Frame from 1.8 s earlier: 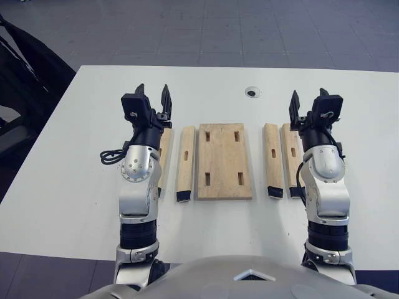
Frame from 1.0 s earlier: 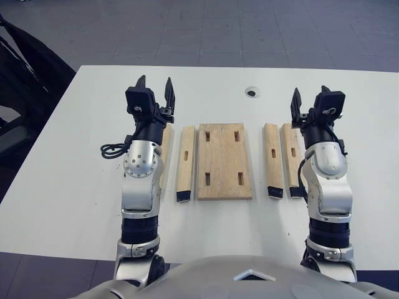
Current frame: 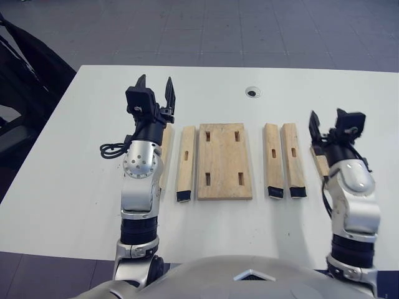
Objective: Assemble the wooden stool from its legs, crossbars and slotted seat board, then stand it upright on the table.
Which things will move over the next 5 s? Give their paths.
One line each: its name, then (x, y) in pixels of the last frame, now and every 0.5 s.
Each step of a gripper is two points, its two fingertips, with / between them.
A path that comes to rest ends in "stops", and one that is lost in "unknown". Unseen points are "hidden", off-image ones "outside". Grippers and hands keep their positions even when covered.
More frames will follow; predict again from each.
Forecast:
short wooden crossbar: (323, 166) (322, 166) (309, 123) (286, 84) (231, 66) (221, 70) (211, 74) (192, 86) (145, 126) (147, 137) (150, 138)
left gripper: (145, 74)/(170, 77) (145, 77)/(170, 79) (156, 81)/(177, 80) (174, 80)/(190, 76) (209, 61)/(216, 59) (200, 59)/(208, 57) (192, 57)/(199, 55) (174, 64)/(182, 63) (133, 103)/(142, 106) (136, 115)/(144, 119) (138, 115)/(147, 119)
right gripper: (312, 110)/(338, 108) (313, 173)/(333, 171) (303, 132)/(319, 129) (282, 97)/(296, 92) (234, 84)/(246, 73) (231, 93)/(243, 79) (227, 103)/(240, 85) (232, 115)/(246, 96) (260, 132)/(275, 120) stops

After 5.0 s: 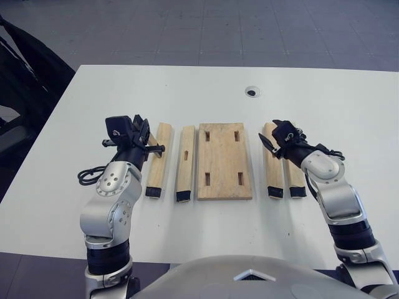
short wooden crossbar: (150, 138) (147, 138) (145, 137) (142, 132) (144, 133) (142, 133) (140, 133) (140, 135) (148, 149) (152, 155) (150, 154)
wooden leg with black tip: (160, 160) (156, 160) (153, 159) (152, 156) (152, 156) (152, 156) (152, 156) (152, 157) (168, 159) (176, 160) (174, 159)
left gripper: (138, 115)/(147, 119) (137, 118)/(145, 121) (136, 121)/(145, 124) (131, 117)/(145, 119) (122, 78)/(131, 77) (125, 64)/(132, 63) (107, 26)/(115, 26) (122, 66)/(130, 65) (123, 91)/(134, 91) (144, 139)/(160, 142) (159, 177)/(176, 179)
right gripper: (258, 133)/(272, 120) (258, 134)/(272, 122) (258, 136)/(273, 123) (259, 135)/(273, 123) (258, 137)/(273, 125) (258, 138)/(272, 125) (258, 138)/(272, 125) (257, 138)/(271, 126) (257, 139)/(272, 127) stops

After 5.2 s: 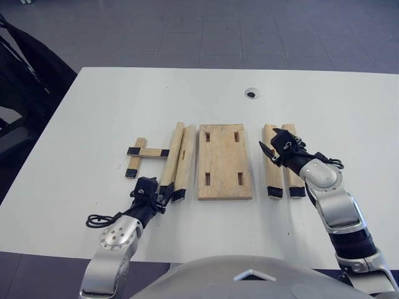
slotted wooden seat board: (224, 161) (224, 161) (224, 161) (224, 161) (224, 161) (224, 161) (224, 161) (224, 161) (212, 159) (199, 157) (200, 158)
short wooden crossbar: (148, 153) (135, 93) (147, 55) (198, 46) (229, 44) (231, 42) (269, 32) (259, 49) (240, 68) (221, 85) (222, 95)
wooden leg with black tip: (173, 159) (165, 107) (180, 75) (229, 73) (257, 74) (258, 75) (292, 63) (284, 76) (268, 86) (253, 93) (254, 100)
wooden leg with black tip: (185, 163) (186, 164) (187, 164) (187, 164) (187, 164) (187, 164) (187, 164) (187, 164) (176, 159) (162, 153) (163, 153)
left gripper: (158, 181)/(174, 182) (147, 136)/(162, 138) (155, 108)/(169, 113) (191, 106)/(203, 114) (212, 107)/(224, 116) (208, 104)/(219, 119) (190, 151)/(201, 166) (204, 161)/(207, 175) (192, 156)/(194, 169) (172, 146)/(177, 158) (173, 146)/(178, 159)
right gripper: (259, 141)/(273, 129) (258, 132)/(273, 124) (253, 115)/(265, 114) (245, 87)/(245, 95) (236, 75)/(232, 85) (237, 73)/(234, 82) (269, 62)/(266, 70) (259, 79)/(259, 86) (243, 96)/(248, 96) (228, 112)/(238, 103) (230, 121)/(239, 110)

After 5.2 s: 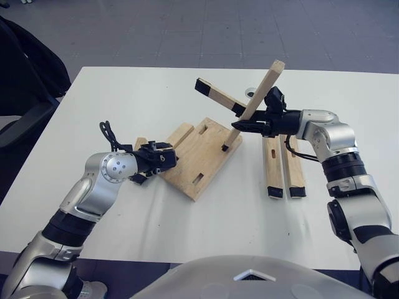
slotted wooden seat board: (201, 158) (206, 158) (207, 158) (208, 157) (210, 156) (210, 156) (210, 156) (211, 158) (215, 158) (227, 153) (241, 150)
short wooden crossbar: (222, 98) (223, 97) (222, 101) (222, 98) (224, 95) (223, 94) (223, 94) (227, 97) (235, 100) (249, 95) (265, 91)
wooden leg with black tip: (254, 102) (254, 100) (252, 104) (252, 100) (253, 97) (252, 97) (253, 97) (256, 101) (264, 106) (278, 101) (295, 96)
left gripper: (173, 146)/(179, 159) (181, 148)/(186, 161) (181, 148)/(187, 160) (183, 147)/(189, 160) (184, 147)/(190, 159) (184, 147)/(189, 159) (184, 147)/(190, 159) (185, 148)/(190, 160) (188, 145)/(194, 157) (199, 138)/(207, 151) (196, 135)/(207, 148)
right gripper: (231, 124)/(240, 113) (233, 122)/(241, 111) (230, 125)/(240, 114) (232, 122)/(241, 111) (239, 133)/(248, 124) (285, 38)/(305, 34) outside outside (274, 23)/(292, 18) (321, 51)/(340, 50) (288, 156)/(308, 151)

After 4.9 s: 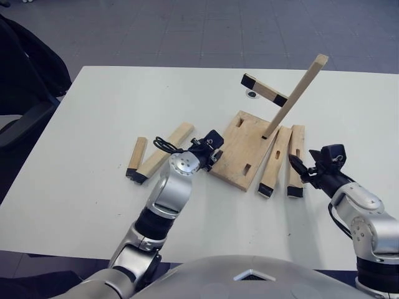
wooden leg with black tip: (296, 161) (296, 161) (305, 162) (311, 165) (306, 159) (321, 140) (337, 121) (304, 26) (198, 62) (188, 80) (180, 83)
left gripper: (213, 135)/(223, 151) (125, 133)/(145, 136) (131, 136)/(149, 142) (148, 127)/(166, 133) (154, 125)/(171, 131) (156, 121)/(173, 127) (157, 117)/(174, 123) (204, 106)/(212, 99) (224, 91)/(225, 78) (222, 95)/(224, 89) (202, 92)/(207, 87)
right gripper: (289, 154)/(309, 150) (286, 160)/(306, 156) (292, 172)/(311, 167) (299, 179)/(320, 172) (297, 174)/(318, 167) (313, 160)/(332, 157) (329, 146)/(346, 146) (308, 77)/(326, 74) (246, 129)/(253, 112) (241, 140)/(246, 124) (246, 140)/(252, 125)

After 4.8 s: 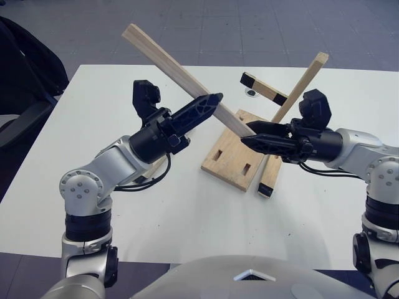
slotted wooden seat board: (241, 150) (241, 150) (241, 150) (241, 148) (241, 146) (241, 143) (241, 143) (230, 151) (224, 156) (220, 161) (220, 161)
short wooden crossbar: (264, 89) (264, 89) (264, 89) (257, 86) (251, 84) (244, 81) (244, 81) (214, 90) (204, 95) (197, 100) (197, 100)
wooden leg with black tip: (295, 94) (295, 94) (295, 94) (288, 88) (281, 83) (274, 77) (274, 77) (243, 79) (233, 83) (226, 86) (226, 86)
wooden leg with black tip: (275, 161) (275, 161) (275, 161) (283, 162) (291, 163) (299, 164) stops
wooden leg with black tip: (193, 87) (161, 77) (145, 84) (153, 88) (160, 92) (168, 95) (160, 94) (162, 102) (153, 108) (148, 109) (148, 114)
left gripper: (218, 98)/(223, 95) (179, 83)/(184, 77) (170, 95)/(175, 92) (176, 99)/(181, 96) (182, 103)/(187, 99) (188, 107)/(194, 103) (179, 104)/(185, 101) (176, 113)/(183, 110) (170, 115)/(179, 119) (166, 111)/(177, 120) (166, 114)/(175, 122)
right gripper: (241, 139)/(246, 124) (255, 142)/(260, 128) (246, 169)/(248, 149) (251, 162)/(249, 145) (256, 155)/(249, 142) (262, 148)/(249, 138) (270, 124)/(277, 105) (244, 127)/(254, 113) (240, 126)/(249, 110) (238, 123)/(249, 105) (239, 126)/(251, 108)

